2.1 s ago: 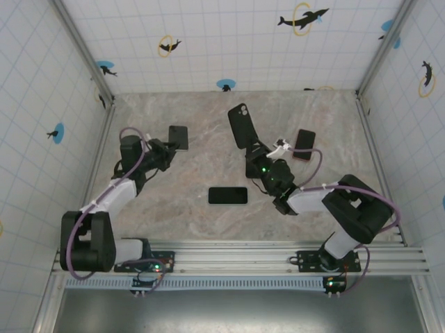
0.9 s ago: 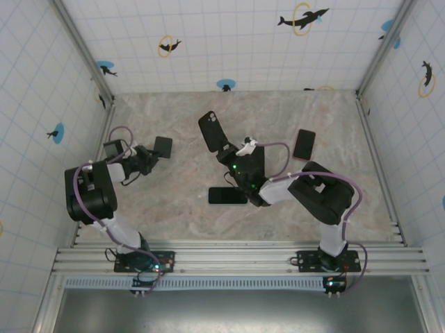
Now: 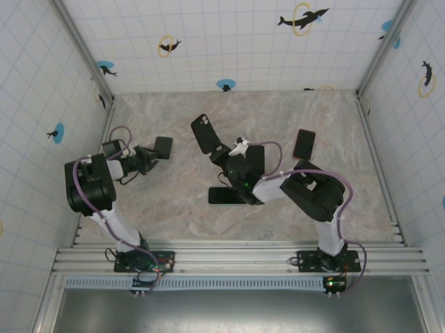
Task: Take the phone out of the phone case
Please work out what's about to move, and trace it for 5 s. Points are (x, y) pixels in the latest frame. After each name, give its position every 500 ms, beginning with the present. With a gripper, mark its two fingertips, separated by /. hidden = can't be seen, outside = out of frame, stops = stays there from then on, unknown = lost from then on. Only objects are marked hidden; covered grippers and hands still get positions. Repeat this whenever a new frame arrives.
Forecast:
black phone case: (206, 134) (204, 138) (203, 142) (196, 146) (189, 149) (183, 152) (182, 153) stops
robot's left gripper: (162, 156)/(162, 152) (163, 165)/(163, 158) (161, 168)/(162, 158) (155, 170)/(157, 158) (154, 173)/(156, 160) (153, 175)/(156, 162) (153, 174)/(157, 161) (153, 171)/(156, 158) (155, 164)/(160, 149) (168, 169)/(179, 154) (171, 181)/(184, 167)
robot's right gripper: (213, 140)/(214, 141) (212, 144)/(213, 145) (210, 147)/(211, 148) (202, 151)/(203, 152) (191, 157)/(191, 158) (188, 157)/(189, 158) (183, 156)/(191, 162) (177, 160)/(191, 163) (190, 159)/(212, 151) (232, 187)/(242, 165) (236, 201)/(237, 179)

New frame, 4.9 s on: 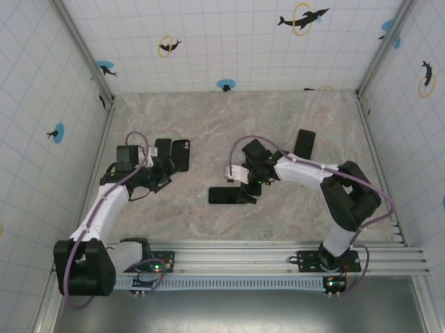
blue-edged smartphone: (228, 195) (228, 195) (228, 195) (227, 196) (227, 194) (227, 193) (227, 192) (227, 193) (226, 192) (222, 183) (212, 164)
light blue phone case: (228, 196) (228, 196) (228, 196) (227, 197) (227, 195) (227, 193) (227, 193) (227, 193) (226, 192) (222, 183) (212, 164)
robot's left gripper: (171, 180)/(184, 165) (171, 183)/(184, 169) (171, 184)/(184, 170) (171, 186)/(185, 172) (171, 184)/(184, 170) (172, 181)/(184, 168) (172, 183)/(185, 169) (173, 184)/(186, 170) (173, 185)/(186, 172) (173, 183)/(186, 170) (176, 168)/(186, 158)
robot's right gripper: (238, 202)/(240, 180) (235, 208)/(233, 185) (236, 210)/(234, 188) (233, 204)/(232, 188) (232, 196)/(234, 185) (233, 202)/(236, 178) (234, 201)/(235, 179) (234, 203)/(234, 182) (232, 201)/(232, 185) (230, 194)/(233, 178) (214, 177)/(224, 162)

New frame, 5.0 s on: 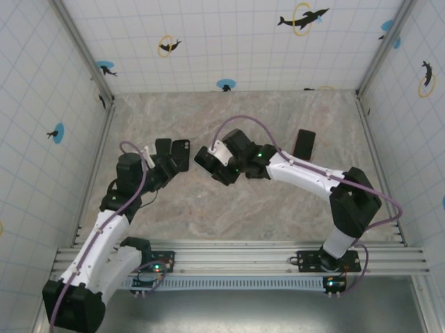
blue-edged smartphone: (212, 164) (206, 162) (204, 159) (209, 149) (214, 134) (223, 125) (227, 124) (227, 123) (227, 122) (229, 123) (234, 125)
light blue phone case: (212, 164) (206, 162) (204, 160) (209, 150) (214, 134) (223, 125) (227, 124) (227, 123) (227, 122) (229, 123) (234, 125)
robot's left gripper: (176, 169)/(186, 158) (198, 166)/(206, 160) (204, 155)/(206, 154) (206, 149)/(208, 148) (208, 127)/(208, 126) (222, 120)/(222, 119) (224, 120)/(224, 118) (223, 118)/(223, 117) (224, 118)/(224, 116) (227, 119)/(227, 118) (233, 121)/(233, 120)
robot's right gripper: (214, 177)/(224, 162) (207, 175)/(219, 163) (205, 170)/(217, 159) (203, 169)/(220, 154) (242, 155)/(256, 154) (236, 149)/(240, 150) (232, 145)/(234, 146) (231, 147)/(232, 147) (232, 147)/(233, 147) (234, 149)/(235, 149) (247, 157)/(248, 158)

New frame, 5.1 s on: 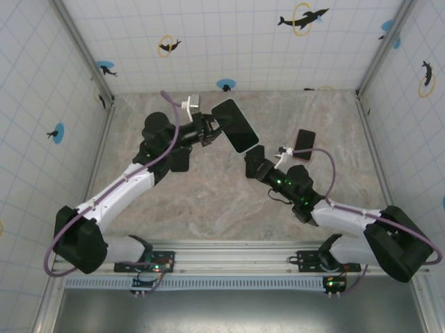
blue-edged smartphone: (235, 126) (233, 123) (233, 124) (233, 124) (236, 128) (236, 127) (237, 126) (236, 126) (235, 129) (233, 134) (230, 143)
light blue phone case: (235, 126) (233, 123) (233, 124) (233, 124) (236, 128) (236, 127) (237, 126) (236, 126) (235, 130) (233, 133) (230, 142)
robot's left gripper: (233, 121)/(233, 120) (230, 119)/(230, 118) (230, 119)/(230, 118) (230, 119)/(231, 118) (233, 122)/(233, 121) (234, 122)/(234, 121) (234, 121)/(234, 120) (233, 120)/(234, 119) (232, 124)/(233, 123) (233, 128)/(233, 129) (230, 138)/(231, 139)
robot's right gripper: (246, 157)/(248, 158) (238, 157)/(240, 156) (237, 150)/(238, 150) (238, 150)/(238, 150) (242, 150)/(243, 150) (239, 154)/(241, 152) (241, 151)/(241, 151) (241, 153)/(241, 152) (243, 156)/(246, 154) (248, 163)/(252, 152) (243, 172)/(243, 163)

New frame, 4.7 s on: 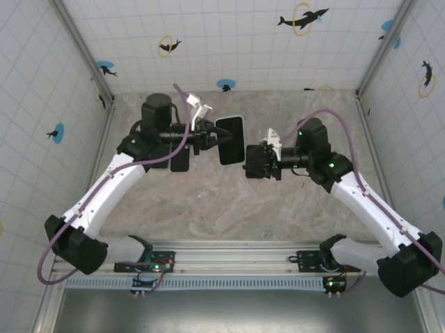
blue-edged smartphone: (230, 140) (229, 144) (230, 144) (230, 144) (229, 142) (230, 140) (231, 137) (231, 140) (232, 140) (233, 136) (235, 132)
robot's left gripper: (231, 135)/(232, 136) (231, 139)/(231, 141) (232, 139)/(232, 140) (232, 139)/(232, 141) (231, 137)/(231, 139) (231, 137)/(231, 138) (232, 135)/(232, 136) (231, 131)/(231, 132) (233, 140)/(233, 141) (232, 129)/(232, 129) (232, 122)/(232, 122)
robot's right gripper: (243, 167)/(245, 156) (242, 173)/(242, 165) (240, 172)/(240, 166) (240, 170)/(239, 166) (238, 167)/(238, 164) (240, 162)/(240, 159) (240, 165)/(242, 157) (239, 161)/(241, 155) (243, 146)/(244, 141) (243, 150)/(245, 147) (247, 141)/(247, 141)

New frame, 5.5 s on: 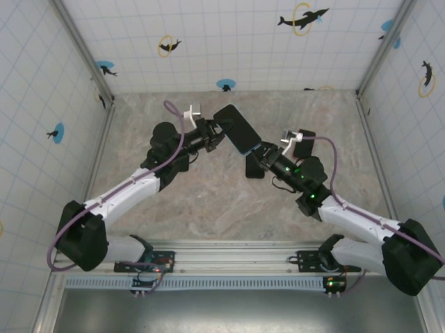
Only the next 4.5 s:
blue-edged smartphone: (237, 129) (240, 132) (246, 128) (250, 124) (253, 123) (254, 123) (253, 124) (252, 125) stops
light blue phone case: (238, 130) (241, 133) (247, 129) (251, 126) (253, 125) (254, 126) (253, 127) stops
robot's left gripper: (234, 125)/(234, 123) (237, 131)/(238, 126) (233, 137)/(236, 127) (247, 149)/(250, 139) (251, 146)/(251, 136) (255, 145)/(255, 136) (255, 143)/(253, 134) (254, 140)/(253, 133) (254, 138)/(254, 136) (255, 139)/(255, 138)
robot's right gripper: (247, 140)/(247, 141) (249, 141)/(249, 142) (254, 138)/(254, 138) (259, 134)/(259, 135) (259, 135)/(258, 135) (260, 134)/(259, 135) (258, 136)/(258, 136) (255, 139)/(255, 139) (254, 139)/(254, 140) (258, 139)/(258, 139)

